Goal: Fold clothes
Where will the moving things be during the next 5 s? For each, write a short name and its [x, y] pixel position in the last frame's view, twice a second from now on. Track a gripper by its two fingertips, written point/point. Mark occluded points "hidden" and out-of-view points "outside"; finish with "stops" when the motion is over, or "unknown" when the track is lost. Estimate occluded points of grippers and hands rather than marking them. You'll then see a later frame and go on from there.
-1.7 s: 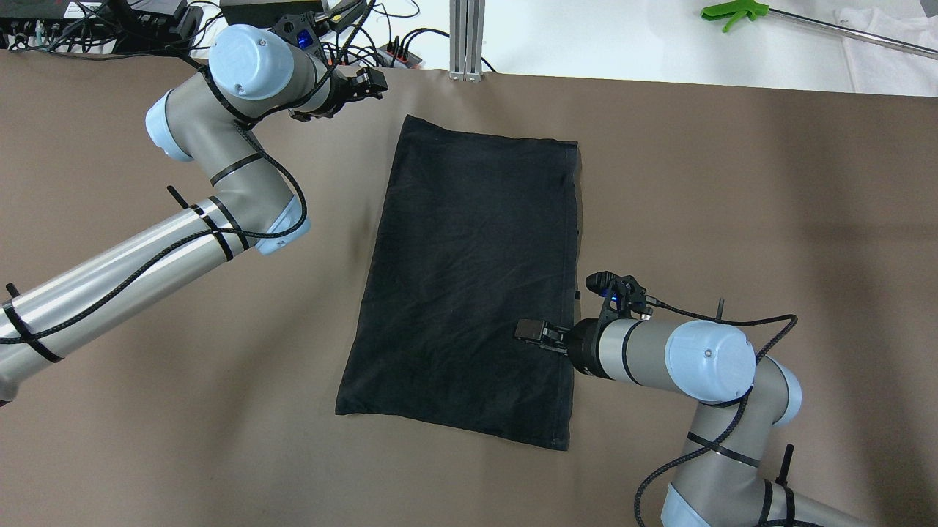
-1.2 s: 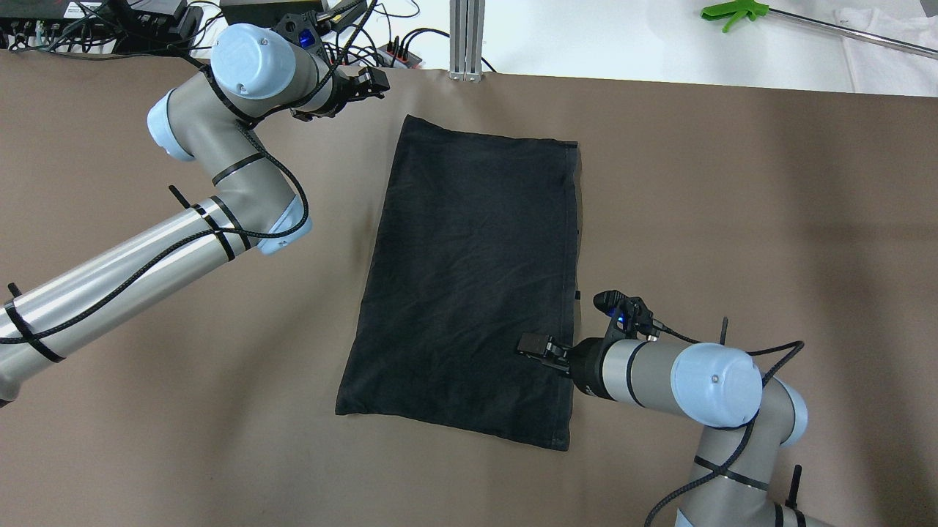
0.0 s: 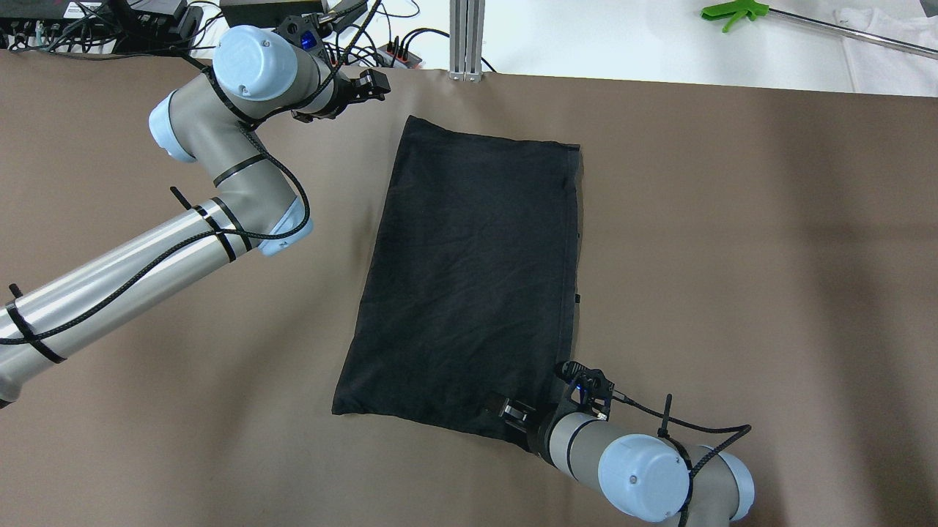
robot's left gripper: [335, 113]/[380, 97] [334, 115]/[379, 99] [344, 117]/[389, 98] [366, 187]/[409, 160] [332, 270]/[375, 244] [332, 330]/[375, 306] [329, 380]/[373, 360] [324, 400]/[369, 381] [329, 412]/[371, 396] [355, 404]/[358, 403] [364, 404]/[366, 404]
robot's right gripper: [492, 403]/[534, 425] [487, 393]/[506, 404] [496, 386]/[498, 387] [490, 384]/[492, 385] [488, 386]/[489, 387] [491, 385]/[493, 386] [496, 384]/[498, 385] [497, 383]/[498, 384] [497, 382]/[498, 383] [497, 384]/[499, 385] [503, 406]/[505, 407]

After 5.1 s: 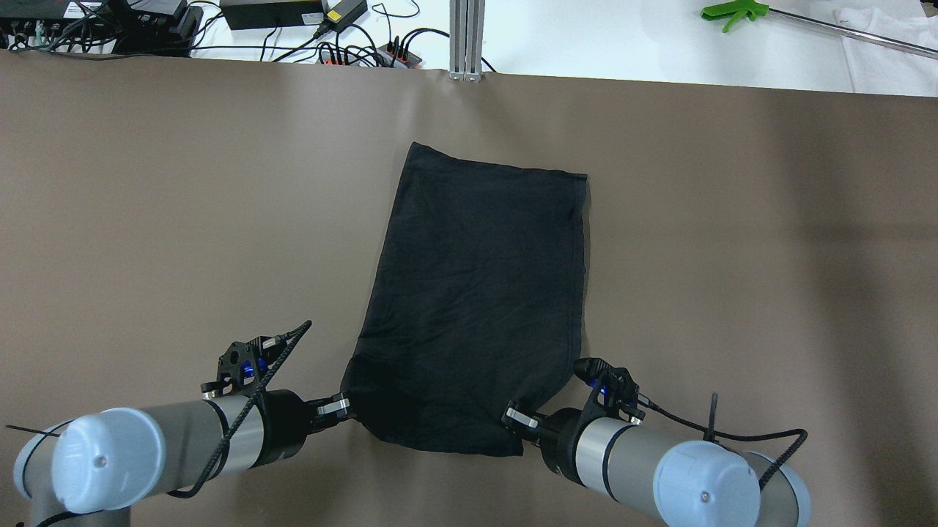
black garment: [475, 303] [480, 302] [485, 298] [486, 280] [488, 271] stops
robot's left gripper: [360, 407]/[362, 406] [353, 421]/[354, 420] [397, 343]/[398, 342] [401, 258]/[403, 257] [403, 229]/[405, 228] [422, 217]/[424, 216] [418, 210]/[421, 208] [398, 194]/[423, 178] [356, 162]/[400, 131] [302, 129]/[346, 99] [267, 111]/[312, 81]
robot's right gripper: [503, 419]/[505, 420] [512, 452]/[514, 453] [526, 377]/[528, 378] [543, 298]/[545, 300] [543, 261]/[544, 263] [534, 245]/[535, 246] [536, 240]/[539, 242] [529, 216]/[558, 244] [495, 205]/[533, 240] [480, 220]/[522, 244] [478, 231]/[522, 245]

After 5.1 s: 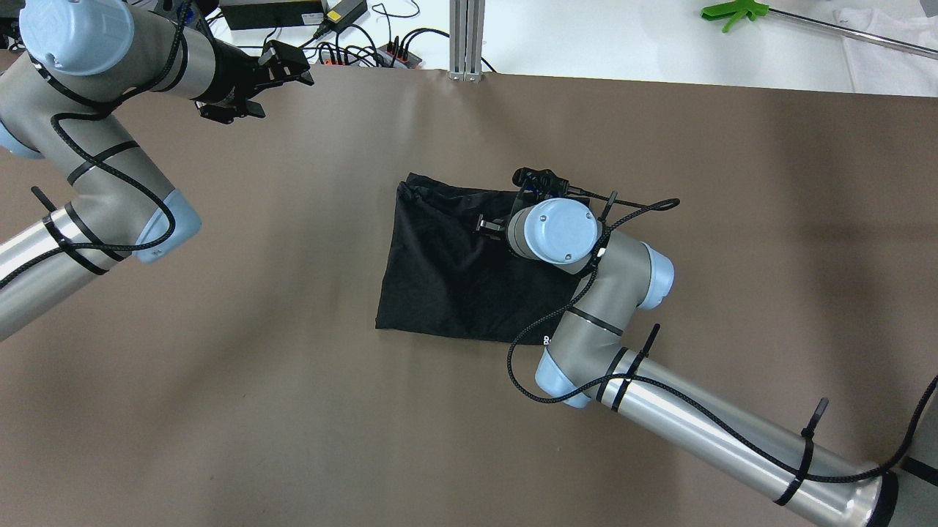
black garment: [488, 265] [488, 265] [488, 265] [488, 265] [490, 264] [502, 258] [514, 253] [525, 246] [538, 240] stops
robot's left gripper: [265, 110]/[310, 80] [262, 113]/[306, 84] [261, 114]/[305, 85] [261, 113]/[305, 84] [260, 114]/[304, 84] [260, 114]/[304, 85] [264, 114]/[308, 85] [269, 113]/[313, 84] [271, 111]/[315, 82] [273, 107]/[318, 79] [236, 85]/[285, 63]
robot's right gripper: [484, 231]/[528, 243] [545, 186]/[589, 193] [547, 167]/[591, 174] [515, 191]/[559, 198] [513, 212]/[549, 216] [541, 221]/[542, 221] [566, 206]/[567, 206] [581, 193]/[582, 193] [601, 189]/[602, 189] [606, 177]/[631, 179] [692, 154]/[739, 146]

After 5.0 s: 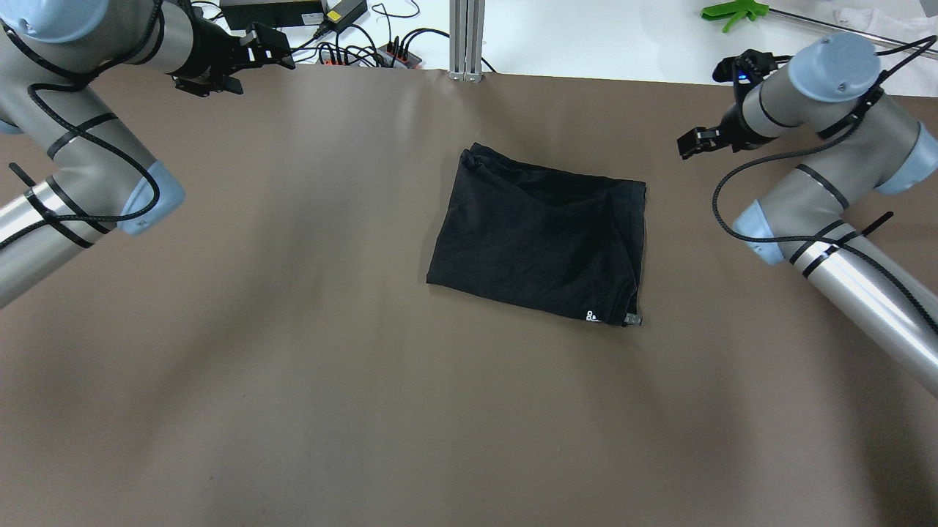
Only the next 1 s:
robot's left gripper: [239, 85]/[287, 63] [91, 74]/[144, 67] outside
robot's right gripper: [689, 154]/[736, 146] [834, 166]/[882, 145] outside

